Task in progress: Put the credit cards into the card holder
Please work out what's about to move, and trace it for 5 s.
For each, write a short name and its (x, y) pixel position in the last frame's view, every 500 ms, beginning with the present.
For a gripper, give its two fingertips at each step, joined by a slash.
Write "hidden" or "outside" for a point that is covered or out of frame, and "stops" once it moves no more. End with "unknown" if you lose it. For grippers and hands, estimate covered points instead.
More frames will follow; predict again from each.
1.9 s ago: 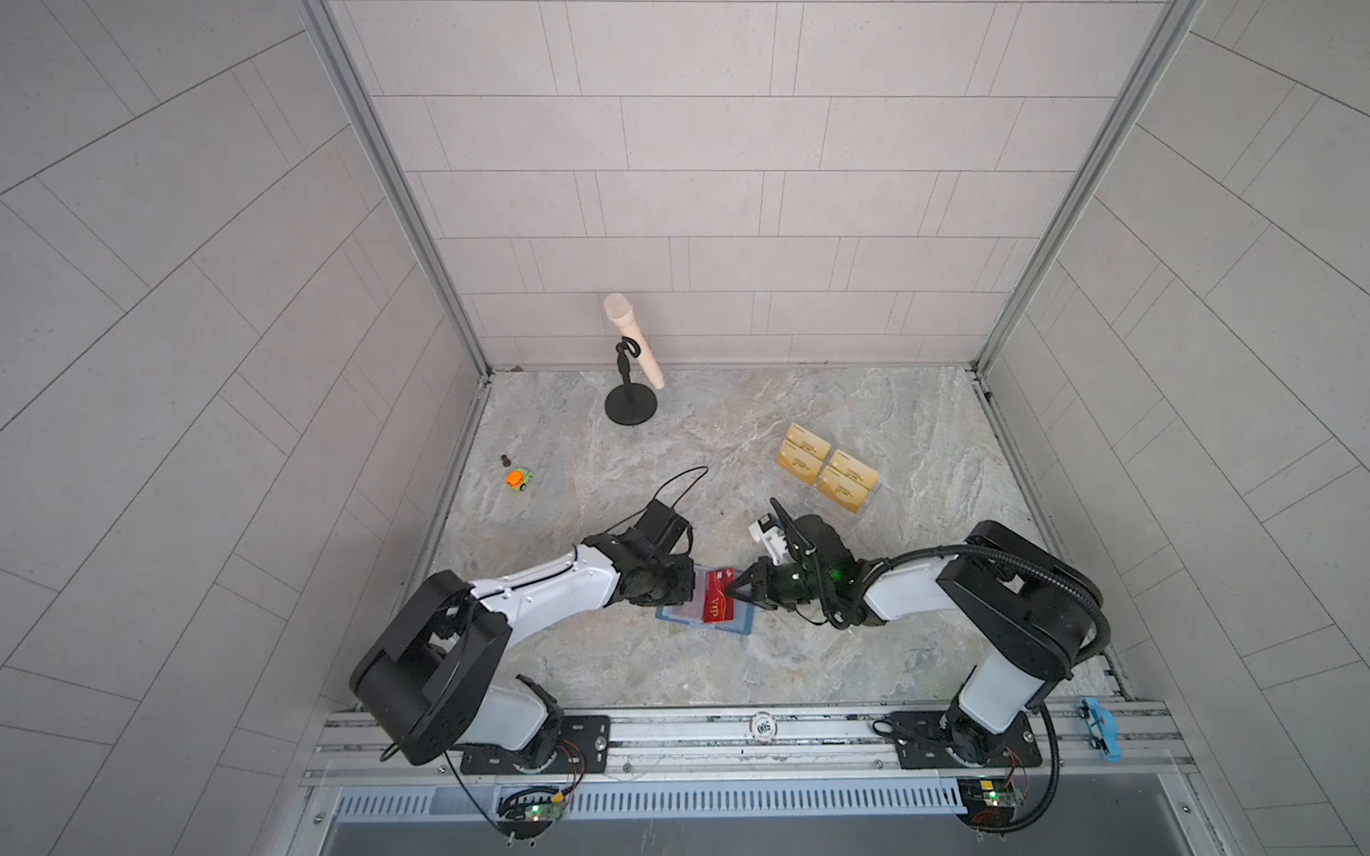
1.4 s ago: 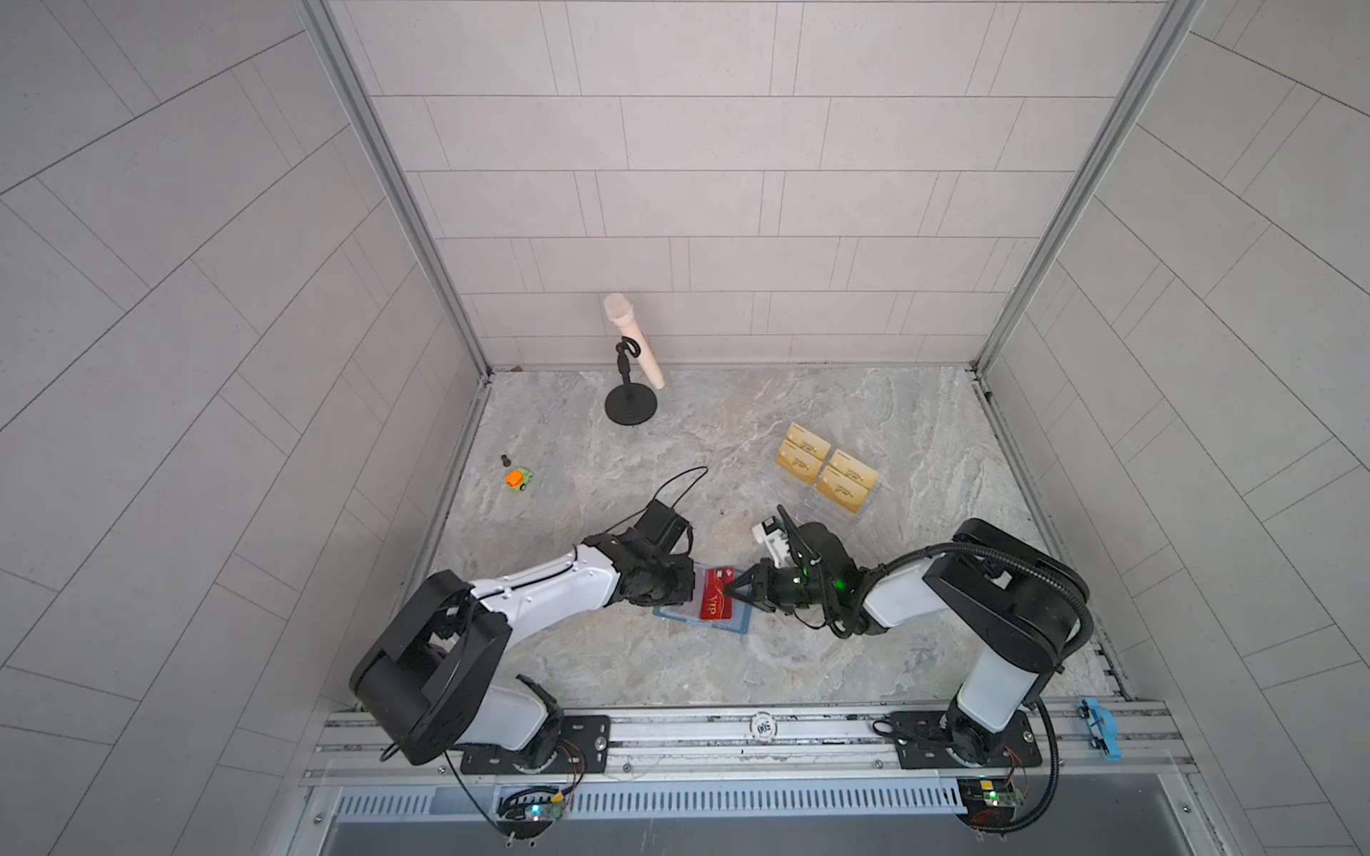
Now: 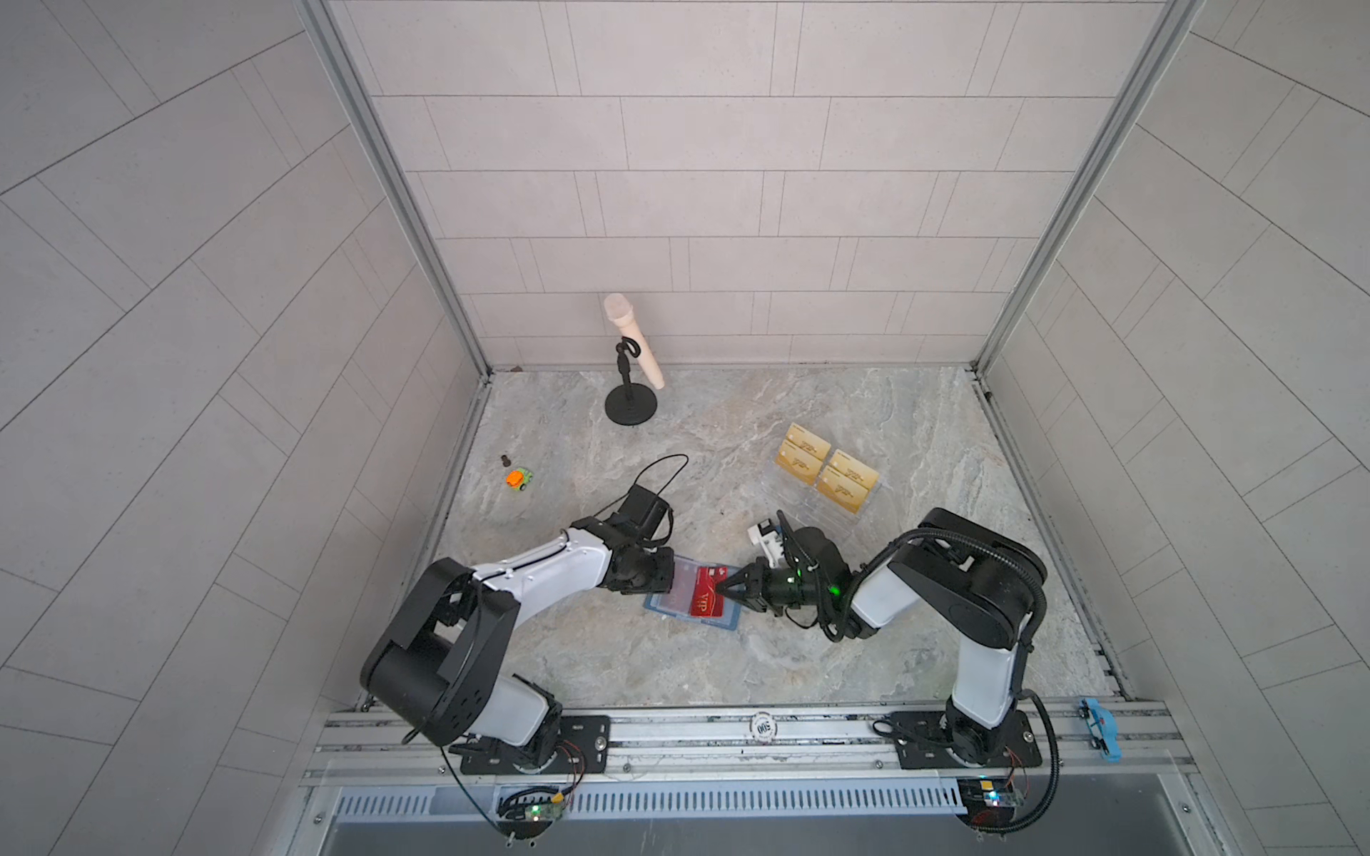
blue card holder: (696, 591) (702, 591) (709, 593) (712, 595) (716, 597) stops
right gripper: (715, 584)/(717, 591) (717, 586)/(719, 593) (721, 586)/(723, 593) (725, 589)/(728, 597) (724, 592)/(728, 604) (723, 593)/(727, 606) (722, 590)/(726, 603) (728, 584)/(734, 597) (723, 606)/(730, 627) stops

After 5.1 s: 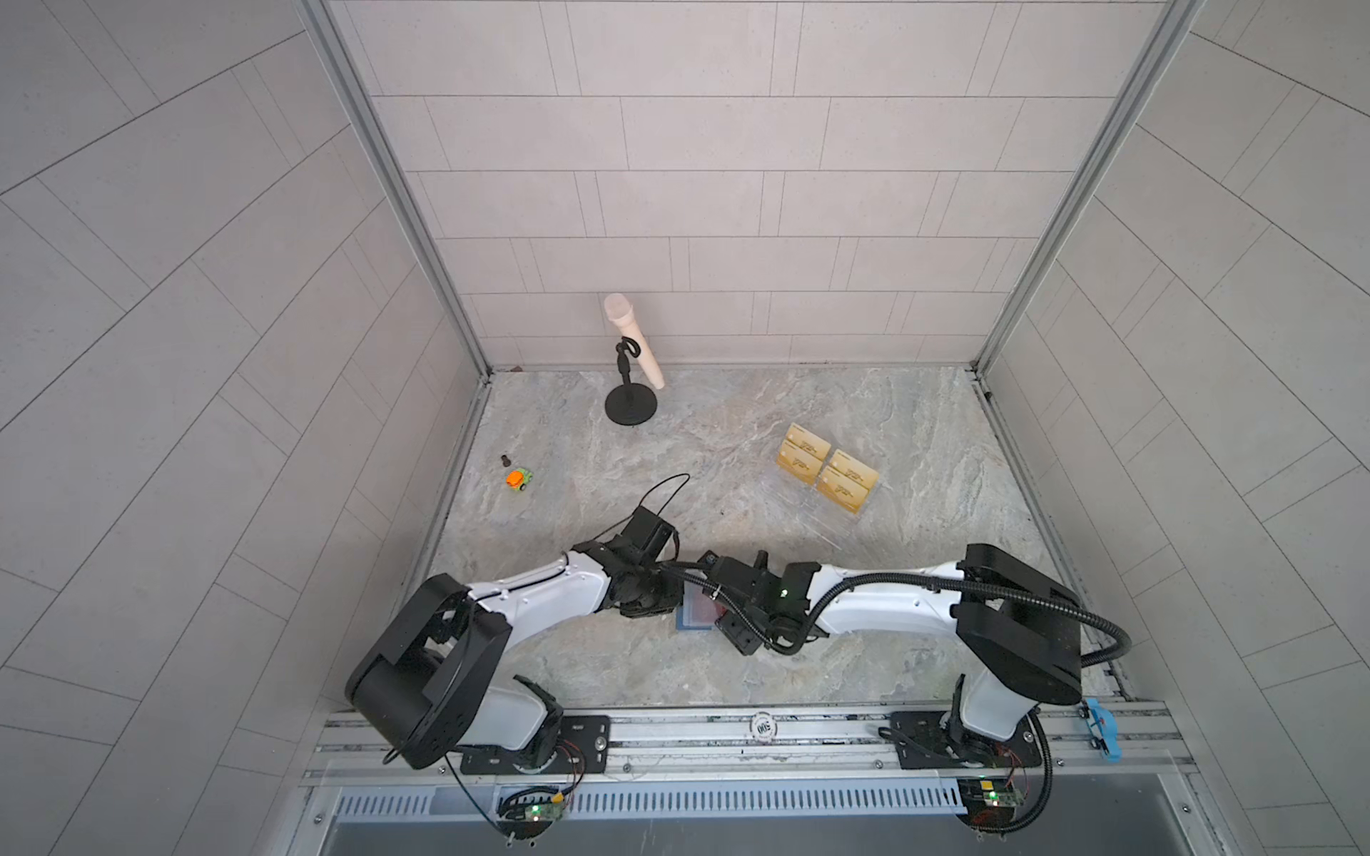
right gripper: (713, 603)/(719, 625) (715, 597)/(721, 618) (720, 586)/(727, 607) (730, 575)/(739, 596) (730, 574)/(739, 595) (731, 574)/(738, 593) (731, 576)/(736, 591) (726, 574)/(730, 588) stops

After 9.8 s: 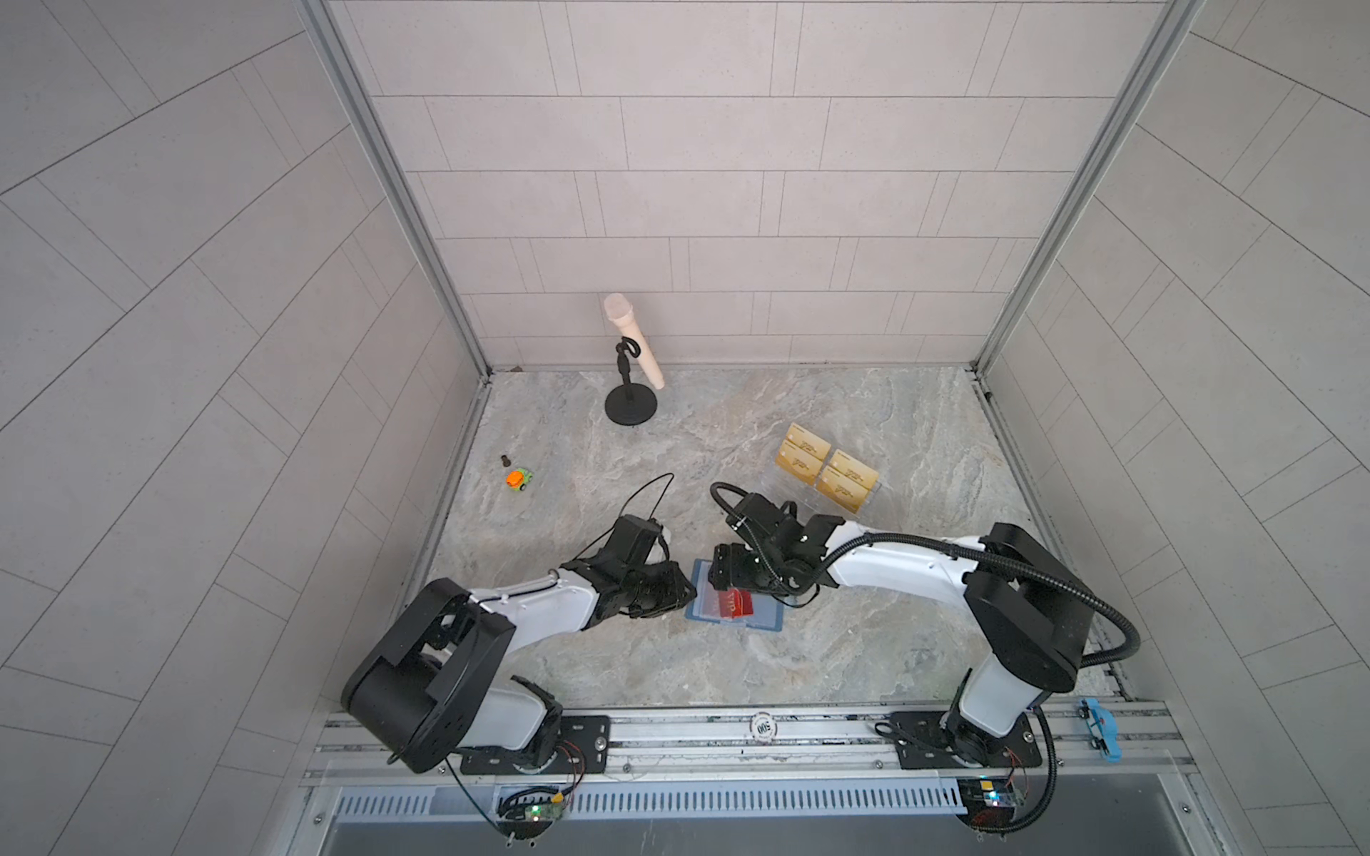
left gripper: (693, 597)/(693, 588) (695, 600)/(697, 590) (695, 604)/(701, 592) (694, 609)/(705, 596) (694, 613)/(710, 599) (697, 614)/(715, 596) (701, 602)/(723, 584) (704, 593)/(718, 582) (703, 590)/(717, 584) (711, 598)/(734, 596) (730, 610)/(756, 612)
right gripper: (713, 565)/(717, 586) (710, 570)/(713, 594) (714, 573)/(716, 597) (723, 576)/(724, 597) (732, 579)/(733, 597) (736, 580)/(734, 595) (733, 578)/(731, 593) (730, 578)/(728, 591) (741, 574)/(740, 584) (765, 566)/(768, 575) (772, 566)/(776, 574)

